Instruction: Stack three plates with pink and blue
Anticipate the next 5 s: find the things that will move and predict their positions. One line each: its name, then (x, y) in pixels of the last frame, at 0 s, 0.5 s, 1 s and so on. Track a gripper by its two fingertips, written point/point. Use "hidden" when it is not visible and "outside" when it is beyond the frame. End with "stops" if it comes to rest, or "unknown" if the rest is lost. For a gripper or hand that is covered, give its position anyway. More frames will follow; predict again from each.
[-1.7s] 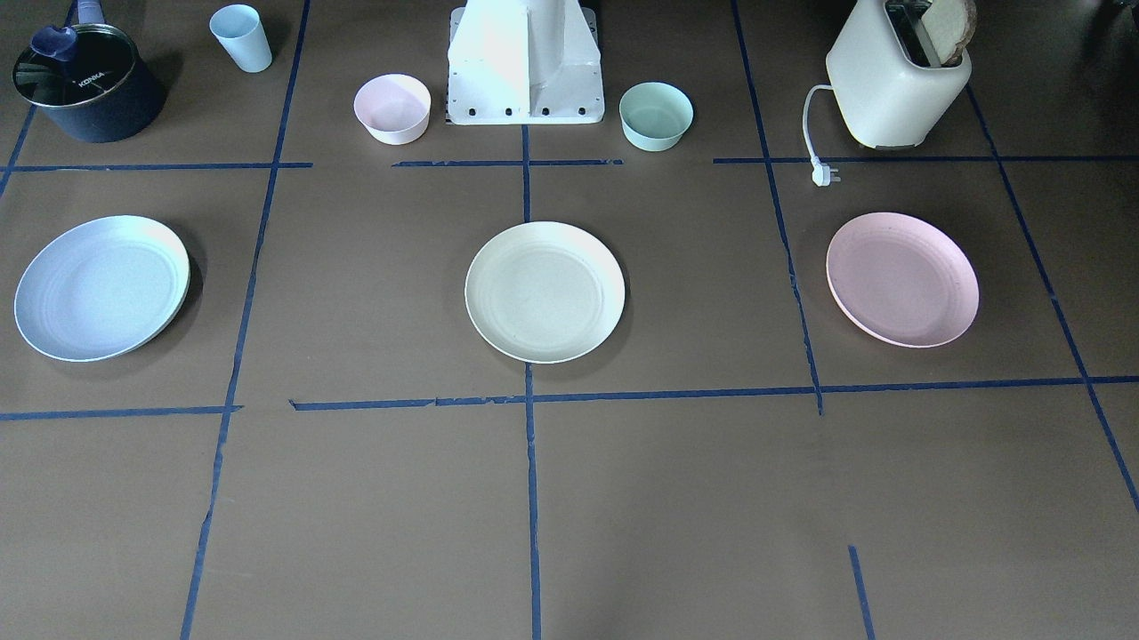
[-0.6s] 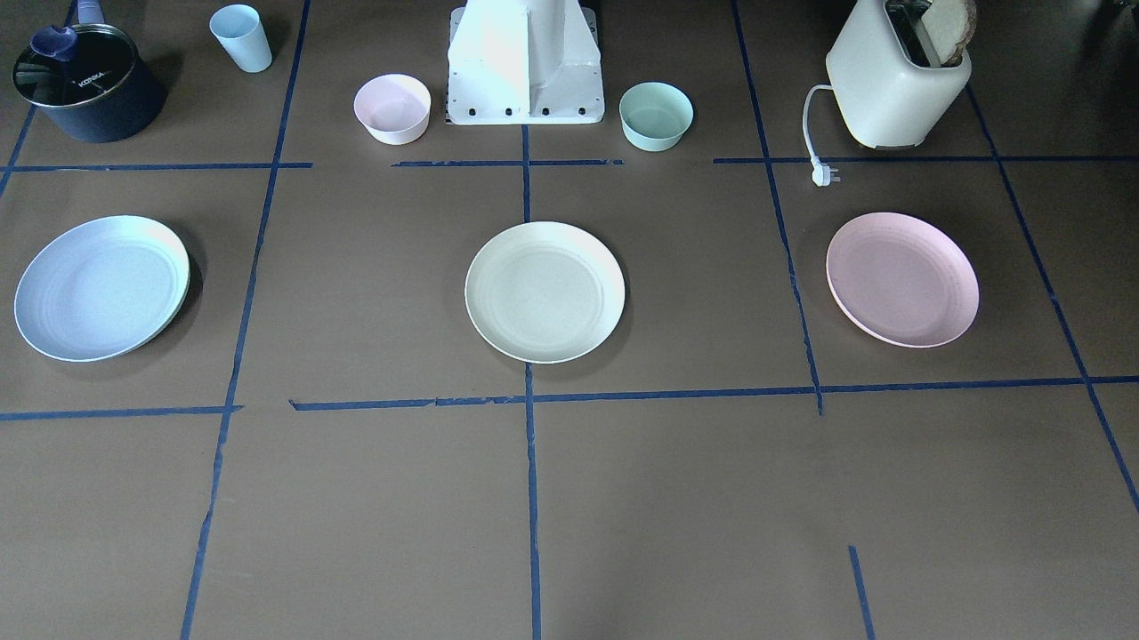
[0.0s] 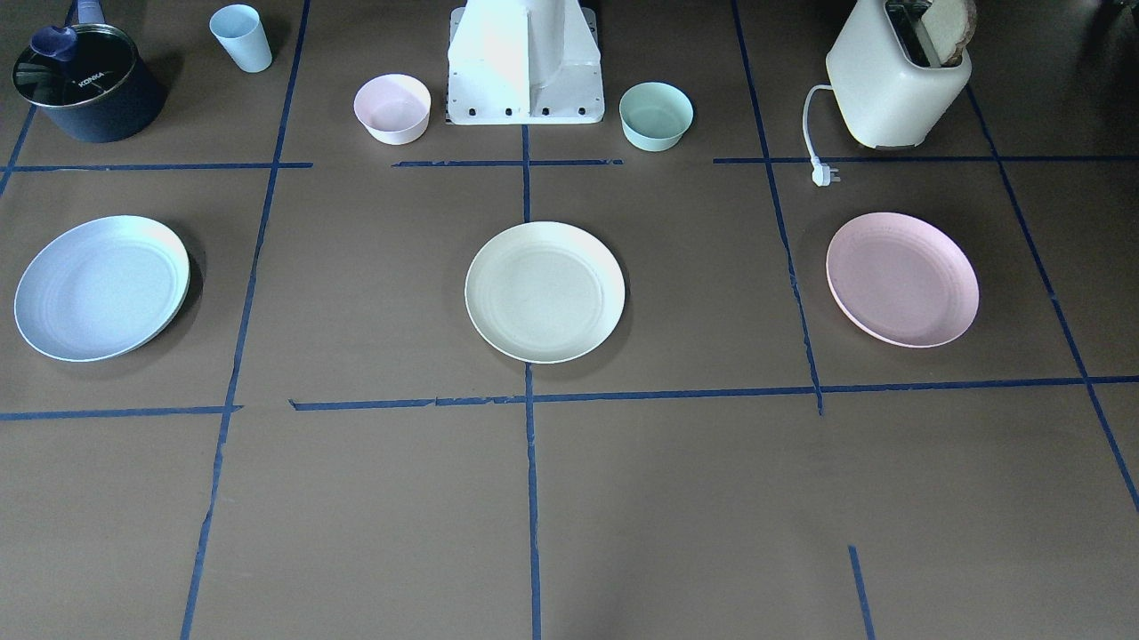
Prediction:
pink plate: (902, 279) (902, 279) (902, 279) (902, 279) (902, 279) (901, 279) (900, 279) (900, 275) (892, 273) (824, 307) (665, 299)
robot's left gripper: outside outside (1109, 236)/(1057, 235) (1031, 250)/(981, 253) (1002, 265)/(954, 269) (984, 268)/(940, 272) (967, 272)/(947, 273) (950, 262)/(948, 263) (967, 253)/(965, 254) (904, 287)/(902, 288) (718, 289)/(716, 289)

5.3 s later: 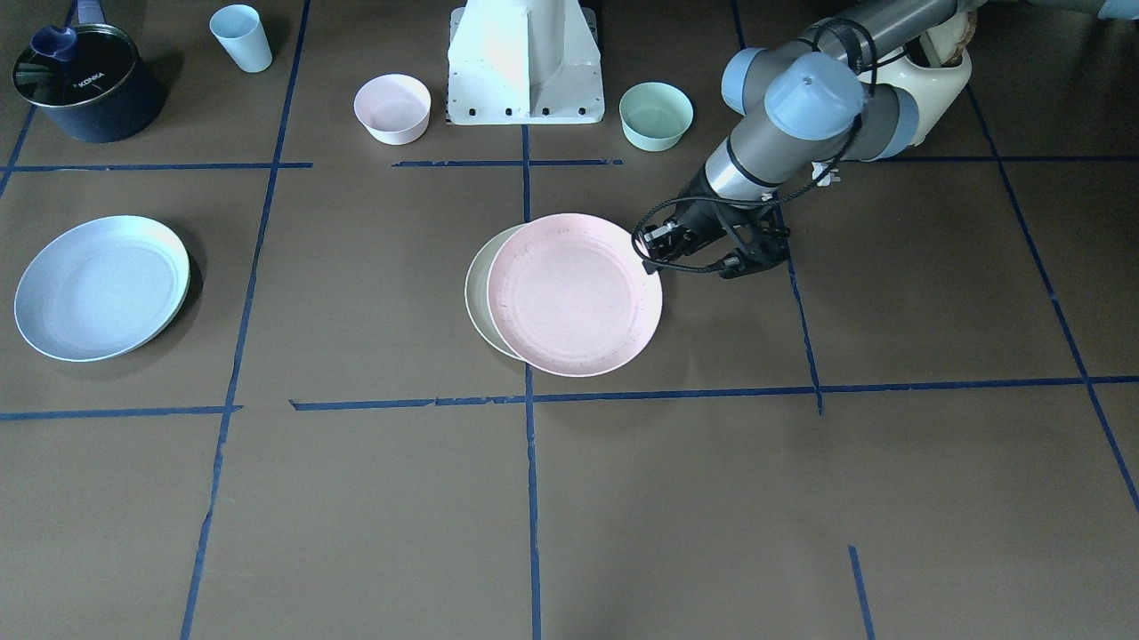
pink plate: (575, 295) (548, 276) (545, 278) (545, 283) stops
light blue plate: (101, 288) (101, 288) (101, 288) (101, 288) (101, 288) (101, 288) (101, 288) (104, 288) (110, 288) (119, 289) (128, 290)
robot's left gripper: (651, 271)/(649, 272) (615, 253)/(613, 253) (623, 247)/(603, 250) (655, 231)/(603, 240) (685, 206)/(630, 215) (754, 195)/(698, 201) (824, 184)/(763, 189) (905, 188)/(841, 190) (1000, 191)/(931, 194) outside/(1069, 212) outside/(1124, 236)
robot's right gripper: outside outside outside outside outside (8, 301)/outside (41, 298)/outside (43, 302)/(5, 302) (29, 303)/(26, 303) (34, 295)/(32, 296) (63, 304)/(61, 305)

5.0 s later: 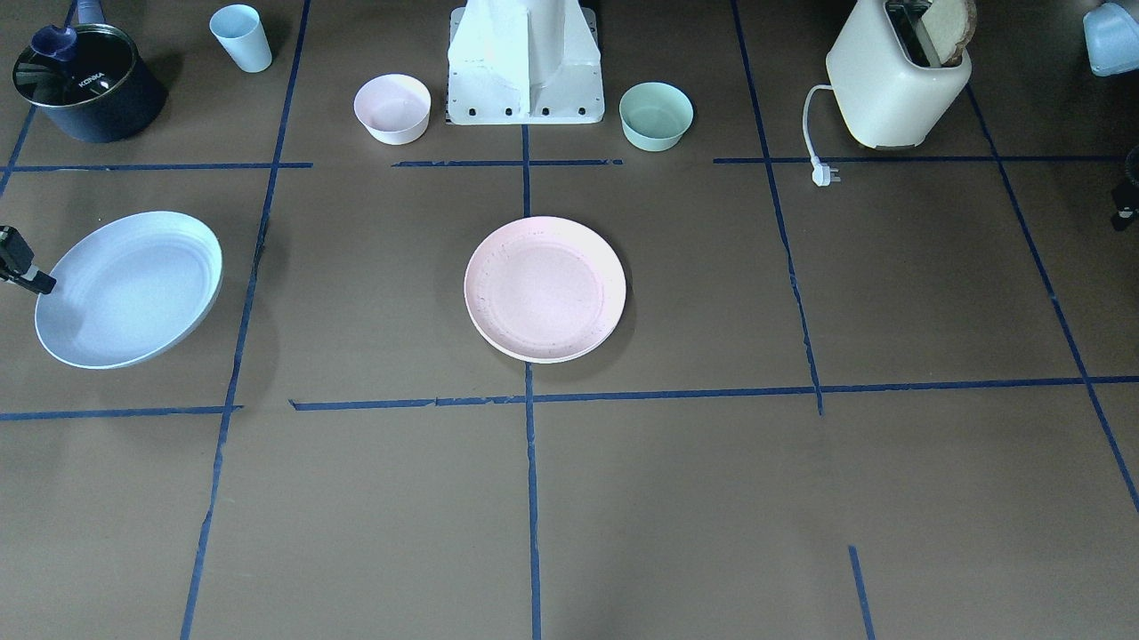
light blue plate: (128, 290) (293, 290) (393, 277) (486, 262) (509, 262) (528, 263) (540, 269) (542, 283) stops
robot's left gripper: outside/(1125, 237) outside/(1137, 249) outside/(1131, 248) outside/(1131, 248) outside/(1133, 248) outside/(1133, 248) outside/(1132, 246) outside/(1130, 245) outside/(1135, 239) outside outside
robot's right gripper: (64, 304)/(62, 305) (207, 301)/(205, 301) (357, 272)/(354, 272) (425, 258)/(423, 259) (451, 254)/(449, 254) (454, 258)/(451, 258) (468, 256)/(450, 257) (483, 250)/(426, 254) (405, 277)/(340, 280) (220, 286)/(142, 295) (31, 286)/outside

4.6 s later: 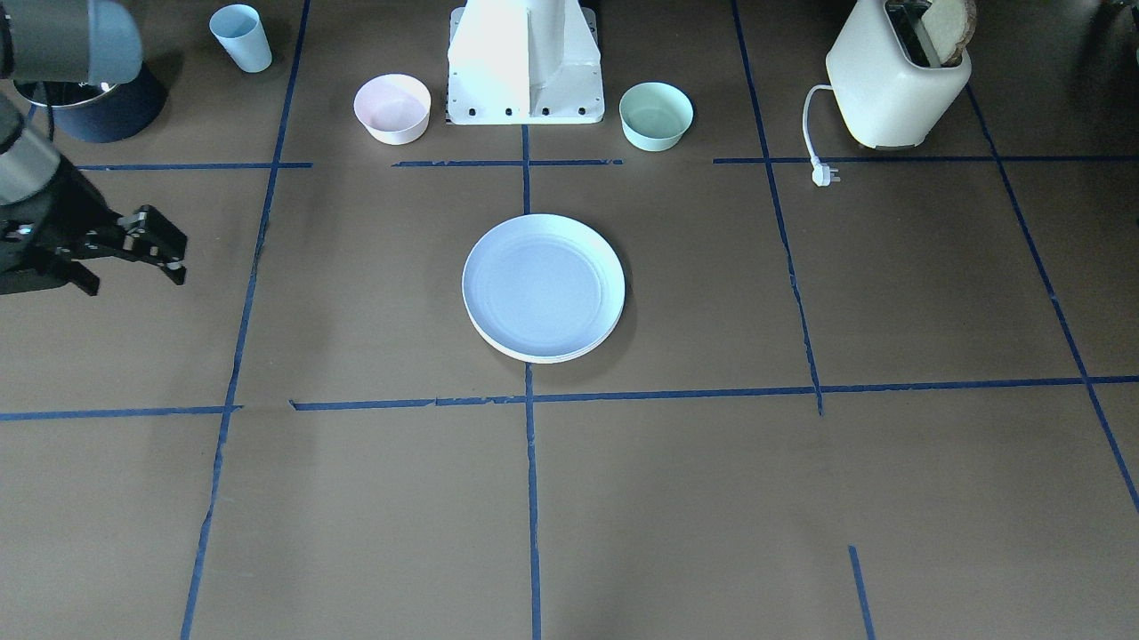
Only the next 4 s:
robot's right gripper: (185, 287)/(105, 297) (5, 285)/outside outside outside outside outside stops

